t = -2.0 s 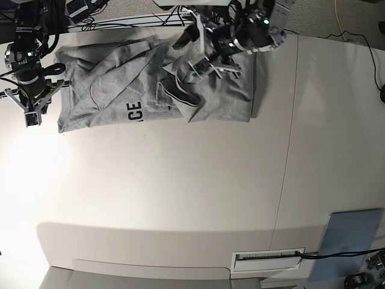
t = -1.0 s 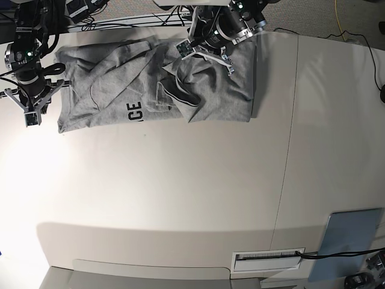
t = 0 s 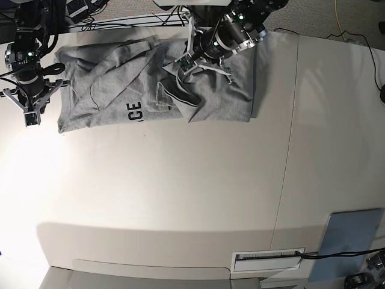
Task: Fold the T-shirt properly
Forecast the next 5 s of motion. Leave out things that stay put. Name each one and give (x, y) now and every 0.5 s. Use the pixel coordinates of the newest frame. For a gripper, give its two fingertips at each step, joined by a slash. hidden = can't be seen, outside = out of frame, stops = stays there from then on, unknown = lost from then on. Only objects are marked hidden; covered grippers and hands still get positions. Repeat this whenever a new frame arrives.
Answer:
robot's left gripper: (182, 65)/(182, 64) (190, 60)/(182, 45) (191, 62)/(184, 51) (194, 63)/(187, 51) (189, 59)/(188, 57) (182, 69)/(181, 67) (184, 67)/(182, 64) (183, 65)/(182, 64) (169, 72)/(168, 71) (168, 87)/(167, 87) (170, 83)/(170, 82)

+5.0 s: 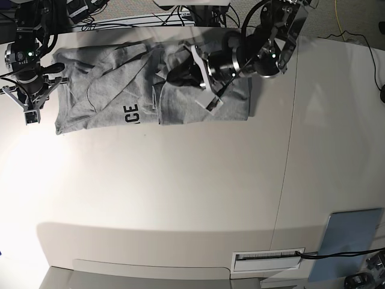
gray printed T-shirt: (153, 83) (153, 83) (153, 83) (153, 83) (153, 83) (154, 84) (138, 88) (164, 91) (185, 93) (186, 92) (191, 91)
robot's left gripper: (170, 83)/(170, 82) (178, 85)/(165, 69) (245, 108)/(231, 96) (251, 100)/(236, 88) (251, 100)/(236, 88) (252, 100)/(238, 88) (260, 93)/(246, 83) (238, 84)/(225, 74) (227, 88)/(214, 77) (234, 90)/(221, 79) (263, 111)/(249, 101)
robot's right gripper: (43, 101)/(41, 101) (44, 101)/(40, 101) (48, 94)/(32, 94) (71, 89)/(59, 88) (91, 88)/(81, 87) (92, 93)/(91, 93) (73, 105)/(71, 105) (166, 106)/(164, 107) (209, 94)/(207, 96) (242, 83)/(232, 91) (175, 117)/(163, 121)

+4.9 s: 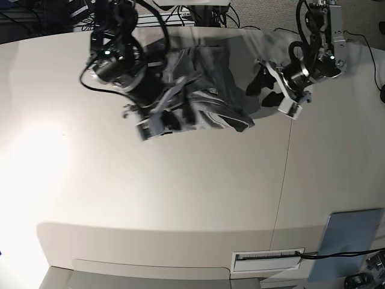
gray printed T-shirt: (191, 91) (192, 91) (193, 89) (194, 89) (194, 90) (198, 96) (207, 109) (214, 120) (215, 121) (214, 121) (212, 119)
robot's left gripper: (263, 107)/(249, 98) (263, 113)/(248, 103) (269, 110)/(255, 101) (236, 95)/(235, 93) (195, 51)/(194, 49) (221, 73)/(220, 72) (250, 123)/(248, 122) (257, 102)/(256, 101) (257, 112)/(256, 111) (260, 132)/(258, 131) (260, 131)/(259, 130)
robot's right gripper: (193, 115)/(181, 120) (184, 82)/(172, 88) (231, 44)/(222, 54) (153, 111)/(153, 111) (152, 130)/(151, 131) (137, 116)/(137, 116) (166, 95)/(165, 95) (123, 125)/(123, 126) (150, 131)/(149, 131) (171, 101)/(171, 101) (147, 94)/(147, 94)

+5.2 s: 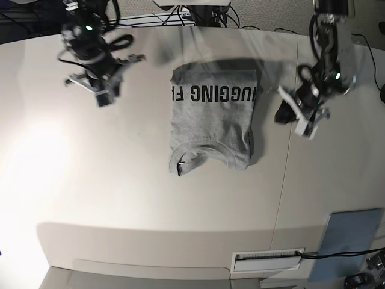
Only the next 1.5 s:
robot's left gripper: (281, 120)/(280, 120) (307, 26)/(306, 26) outside outside
robot's right gripper: (115, 86)/(114, 86) (82, 6)/(82, 6) outside outside

